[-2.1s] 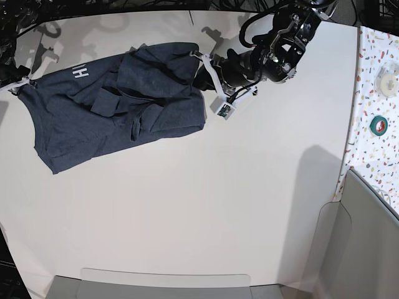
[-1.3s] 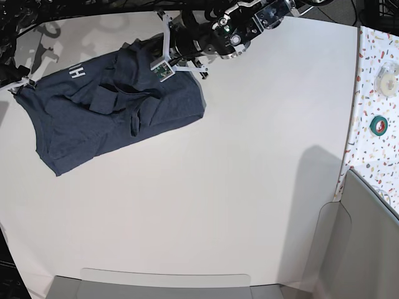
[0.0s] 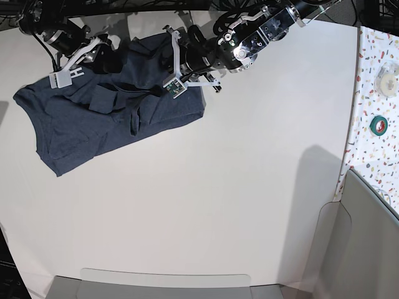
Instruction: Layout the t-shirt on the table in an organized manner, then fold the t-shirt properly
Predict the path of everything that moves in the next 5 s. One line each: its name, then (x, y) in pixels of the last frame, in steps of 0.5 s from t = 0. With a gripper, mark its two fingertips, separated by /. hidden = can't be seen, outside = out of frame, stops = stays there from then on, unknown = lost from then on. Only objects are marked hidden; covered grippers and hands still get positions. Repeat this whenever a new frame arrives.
robot's left gripper: (167, 66)/(166, 66) (167, 66)/(166, 65) (167, 65)/(166, 65) (166, 62)/(166, 61) (166, 61)/(166, 61) (166, 62)/(166, 62) (164, 62)/(163, 61) (167, 62)/(166, 62) (166, 60)/(166, 60) (165, 50)/(164, 49) (163, 48)/(163, 47)
robot's right gripper: (118, 69)/(108, 69) (118, 69)/(108, 68) (134, 59)/(125, 58) (119, 71)/(118, 71) (100, 84)/(99, 84) (97, 84)/(87, 84) (96, 105)/(95, 105) (167, 88)/(166, 88) (133, 94)/(133, 94) (113, 134)/(113, 134) (145, 99)/(145, 100)

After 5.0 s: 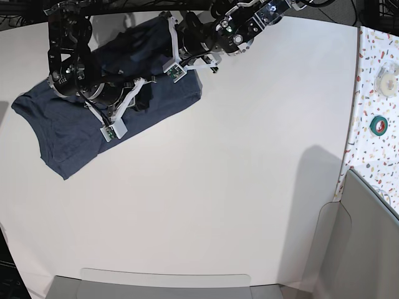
robot's left gripper: (163, 48)/(163, 47) (163, 48)/(163, 47) (163, 48)/(163, 48) (161, 48)/(158, 44) stops
robot's right gripper: (145, 99)/(145, 100) (149, 81)/(149, 82) (114, 110)/(113, 110) (73, 139)/(73, 139) (41, 124)/(32, 121) (40, 129)/(27, 125) (50, 136)/(37, 132) (44, 136)/(31, 131) (49, 141)/(36, 137) (65, 142)/(51, 139) (66, 139)/(64, 139)

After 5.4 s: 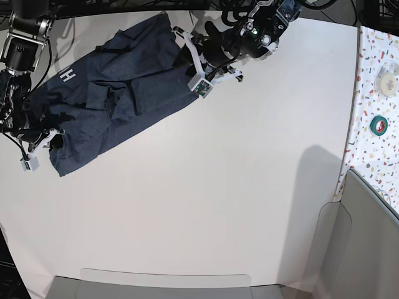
navy t-shirt: (111, 94) (121, 87) (130, 80) (145, 75) (152, 76) (149, 77) stops
robot's left gripper: (184, 71)/(174, 64) (200, 59)/(190, 53) (201, 58)/(191, 52) (199, 60)/(189, 55) (199, 64)/(189, 59) (199, 64)/(189, 59) (201, 67)/(191, 61) (201, 67)/(191, 61) (201, 67)/(191, 62) (202, 67)/(192, 62) (206, 72)/(196, 66)
robot's right gripper: (64, 137)/(63, 137) (73, 126)/(71, 127) (101, 112)/(99, 113) (154, 98)/(152, 99) (177, 87)/(176, 89) (187, 81)/(180, 88) (191, 107)/(177, 118) (103, 113)/(97, 114) (116, 89)/(116, 89) (185, 67)/(185, 68) (139, 99)/(138, 99)

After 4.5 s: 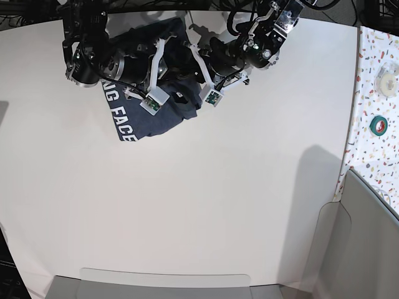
navy t-shirt: (147, 77) (147, 77) (148, 77) (148, 77) (148, 77) (148, 77) (148, 77) (148, 77) (144, 81) (143, 75) (142, 67)
robot's left gripper: (202, 67)/(192, 62) (206, 72)/(196, 66) (207, 72)/(197, 66) (211, 78)/(201, 72) (230, 102)/(219, 98) (190, 86)/(186, 79) (171, 36)/(168, 27) (179, 38)/(176, 30) (184, 36)/(180, 29) (193, 69)/(189, 63) (205, 112)/(200, 107)
robot's right gripper: (185, 67)/(185, 68) (139, 99)/(138, 99) (159, 73)/(159, 73) (189, 62)/(188, 62) (137, 134)/(136, 134) (125, 157)/(125, 157) (146, 165)/(145, 165) (151, 156)/(151, 156) (147, 151)/(146, 151) (121, 125)/(121, 125) (89, 100)/(88, 101)

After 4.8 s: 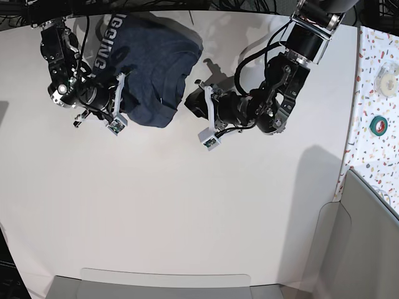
navy t-shirt: (145, 67) (138, 66) (135, 65) (135, 65) (106, 70) (58, 77) (27, 83) (20, 86) stops
robot's left gripper: (203, 103)/(197, 98) (232, 124)/(226, 120) (253, 74)/(247, 68) (248, 75)/(242, 69) (248, 75)/(242, 69) (243, 74)/(237, 68) (239, 73)/(233, 67) (236, 74)/(230, 68) (246, 95)/(240, 90) (301, 99)/(298, 98) (312, 48)/(309, 48)
robot's right gripper: (120, 104)/(120, 104) (59, 107)/(58, 107) (84, 119)/(83, 119) (141, 67)/(141, 67) (126, 63)/(126, 63) (61, 74)/(60, 74) (22, 78)/(22, 78) (0, 88)/(0, 88) (57, 118)/(57, 118) (116, 78)/(116, 78) (118, 33)/(118, 33)

